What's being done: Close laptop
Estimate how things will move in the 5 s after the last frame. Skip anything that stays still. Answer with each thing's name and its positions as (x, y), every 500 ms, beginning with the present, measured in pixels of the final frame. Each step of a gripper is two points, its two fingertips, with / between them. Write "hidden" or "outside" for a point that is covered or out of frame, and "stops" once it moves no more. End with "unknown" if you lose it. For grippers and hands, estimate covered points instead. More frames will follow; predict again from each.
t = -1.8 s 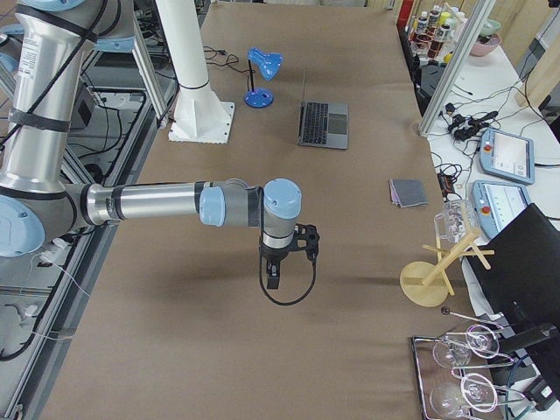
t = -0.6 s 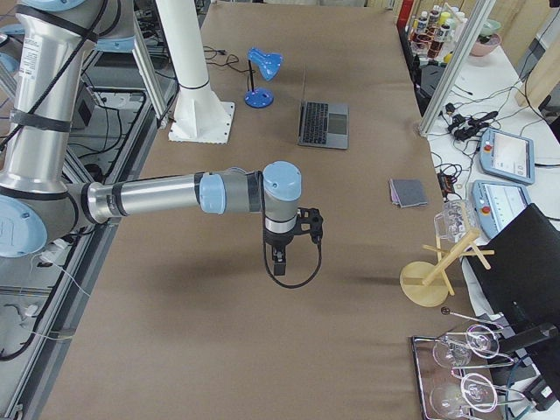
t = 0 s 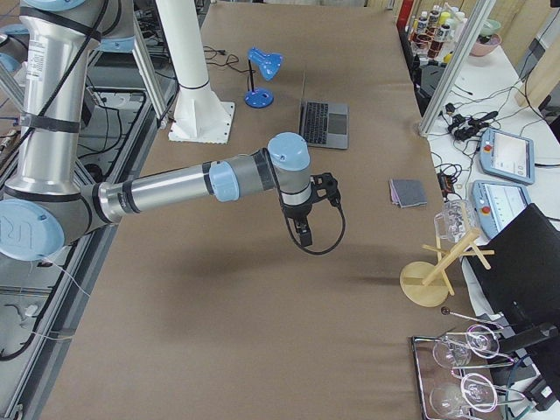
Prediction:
robot's left gripper: outside outside outside outside (319, 10)/(312, 8) (310, 37)/(304, 35) (296, 59)/(290, 58) (285, 69)/(285, 69) (284, 74)/(284, 74) (285, 73)/(285, 73) (295, 69)/(295, 69)
robot's right gripper: (296, 217)/(305, 243) (297, 209)/(308, 235) (293, 199)/(304, 225) (292, 173)/(298, 199) (284, 144)/(285, 167) (267, 120)/(266, 140) (266, 106)/(265, 119) (267, 108)/(267, 108) (276, 106)/(276, 106) (282, 105)/(282, 105) (285, 106)/(285, 106)

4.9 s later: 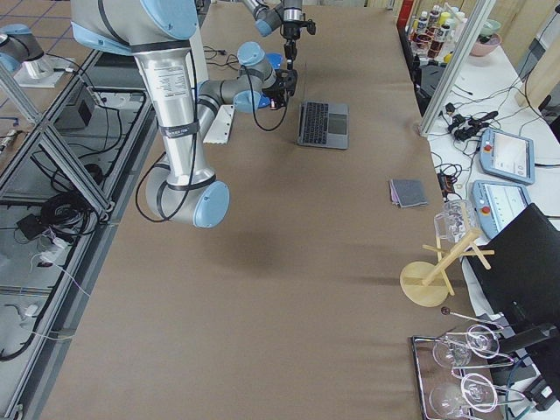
robot's left gripper: (293, 70)/(293, 70) (302, 69)/(302, 69) (307, 68)/(307, 68) (315, 71)/(315, 71) (330, 79)/(330, 79) (340, 91)/(340, 91) (340, 97)/(340, 97) (340, 85)/(340, 85) (342, 51)/(342, 52) (342, 8)/(337, 16) outside
robot's right gripper: (284, 106)/(284, 106) (289, 106)/(289, 106) (301, 106)/(301, 106) (314, 108)/(314, 108) (327, 114)/(327, 114) (334, 124)/(334, 124) (336, 127)/(336, 127) (341, 116)/(341, 116) (345, 123)/(344, 130) (343, 161)/(347, 181) (331, 206)/(338, 232)

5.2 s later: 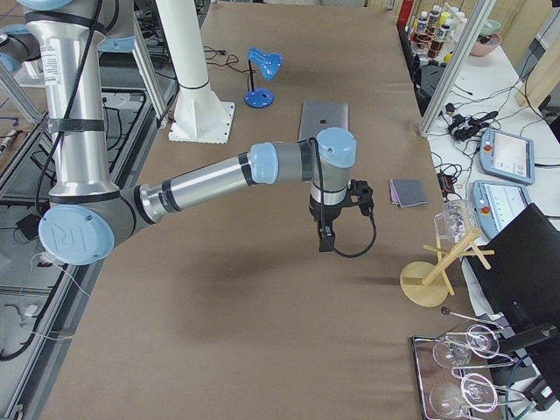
robot's right gripper: (319, 220)/(324, 248) (298, 238)/(300, 267) (293, 238)/(294, 267) (285, 237)/(285, 266) (282, 238)/(282, 267) (279, 240)/(279, 269) stops

